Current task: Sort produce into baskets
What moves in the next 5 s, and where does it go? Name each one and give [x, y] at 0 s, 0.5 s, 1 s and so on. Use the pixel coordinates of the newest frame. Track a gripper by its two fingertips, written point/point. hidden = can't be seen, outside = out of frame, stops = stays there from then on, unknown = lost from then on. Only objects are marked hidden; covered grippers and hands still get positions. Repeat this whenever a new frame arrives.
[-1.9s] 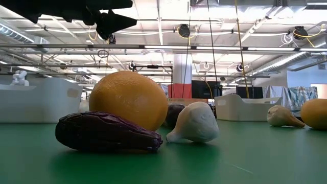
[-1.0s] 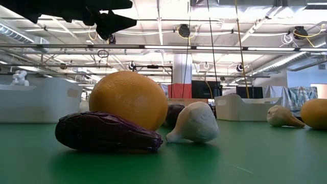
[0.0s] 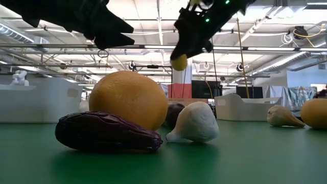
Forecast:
yellow lemon: [179, 61] [175, 78] [172, 90] hidden hidden hidden hidden hidden hidden hidden hidden
orange: [319, 114] [319, 114] [319, 114] [319, 114] [319, 114] [319, 114] [318, 114] [314, 114] [316, 114] [315, 112] [277, 83]
robot's right gripper: [171, 59]/[177, 60] [163, 80]/[171, 81] [163, 85]/[172, 88] [168, 67]/[176, 73] [223, 61]/[226, 72] [310, 63]/[286, 71] outside/[307, 92] outside/[300, 104] outside/[301, 116] outside/[306, 120] [295, 91]/[269, 91]

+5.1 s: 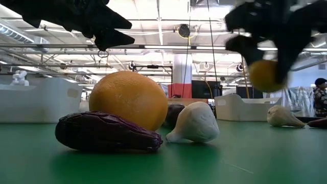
orange: [267, 76] [191, 64] [177, 70] [176, 87] hidden hidden hidden hidden hidden hidden hidden
robot's left gripper: [134, 40]/[130, 25] [134, 40]/[130, 25] [124, 57]/[123, 48] [91, 69]/[97, 67] [92, 66]/[98, 63] [93, 65]/[98, 62] [94, 63]/[99, 60] stops
robot's right gripper: [273, 84]/[252, 84] [179, 66]/[178, 66] [171, 74]/[177, 75] [170, 91]/[177, 91] [170, 92]/[179, 93] [163, 81]/[172, 85] [147, 59]/[148, 69] [151, 18]/[132, 32] [149, 29]/[112, 39] [147, 56]/[107, 59] [143, 88]/[103, 78]

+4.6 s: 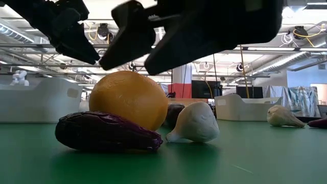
orange: [128, 102] [129, 102] [129, 102] [126, 75] [135, 61] [154, 68] [178, 85] [185, 96] hidden hidden hidden
robot's right gripper: [147, 66]/[104, 64] [147, 105]/[105, 91] [145, 112]/[107, 99] [138, 105]/[110, 97] [127, 31]/[121, 34] [146, 64]/[148, 64] [173, 85]/[178, 86] [178, 89]/[185, 89] [180, 89]/[187, 90] [182, 63]/[188, 69] [201, 42]/[203, 54]

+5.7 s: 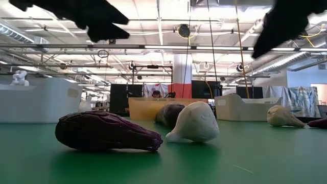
long dark eggplant: [172, 116] [172, 116] [172, 116] [172, 116] [173, 116] [179, 99] [136, 60] [79, 56] [42, 71] [39, 73] hidden
robot's left gripper: [130, 36]/[128, 22] [163, 64]/[157, 60] [165, 99]/[148, 106] [168, 116]/[151, 124] [164, 118]/[153, 123] [160, 102]/[155, 104] [117, 65]/[111, 62] [58, 61]/[53, 57] [8, 72]/[4, 70] [15, 72]/[12, 69] [15, 72]/[10, 68]
robot's right gripper: [255, 53]/[253, 60] [269, 81]/[265, 81] [275, 79]/[269, 80] [273, 78]/[267, 80] [272, 77]/[267, 79] [272, 77]/[266, 78] [270, 73]/[264, 76] [265, 68]/[258, 71] [251, 62]/[246, 67] stops

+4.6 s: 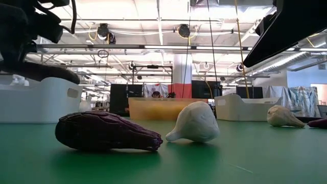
wrinkled purple eggplant: [106, 132] [106, 132] [106, 132] [106, 132] [106, 132] [106, 132] [96, 136] [97, 138] [66, 51] [50, 36] [39, 45]
robot's left gripper: [15, 72]/[12, 69] [13, 72]/[9, 68] [47, 50]/[42, 36] outside outside [130, 71]/[85, 40] [127, 140]/[92, 144] [116, 146]/[84, 152] [76, 90]/[47, 77] [80, 27]/[72, 21] [64, 40]/[61, 39]
robot's right gripper: [250, 61]/[245, 66] [250, 61]/[245, 66] [250, 61]/[245, 66] [244, 58]/[239, 64] [226, 43]/[224, 53] [269, 34]/[256, 52] [265, 28]/[255, 46] stops

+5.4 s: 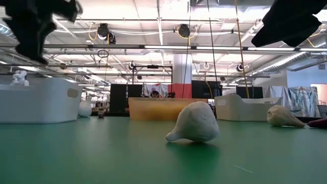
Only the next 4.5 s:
robot's left gripper: [38, 61]/[35, 61] [17, 81]/[15, 81] [32, 81]/[28, 81] [56, 71]/[49, 68] [78, 11]/outside [93, 6]/outside [91, 6]/outside [100, 13]/outside [99, 13]/outside [99, 13]/outside
robot's right gripper: [265, 27]/[254, 45] [262, 21]/[251, 40] [262, 20]/[251, 40] [273, 1]/[260, 28] outside/[314, 6] outside outside/[321, 86] outside outside outside

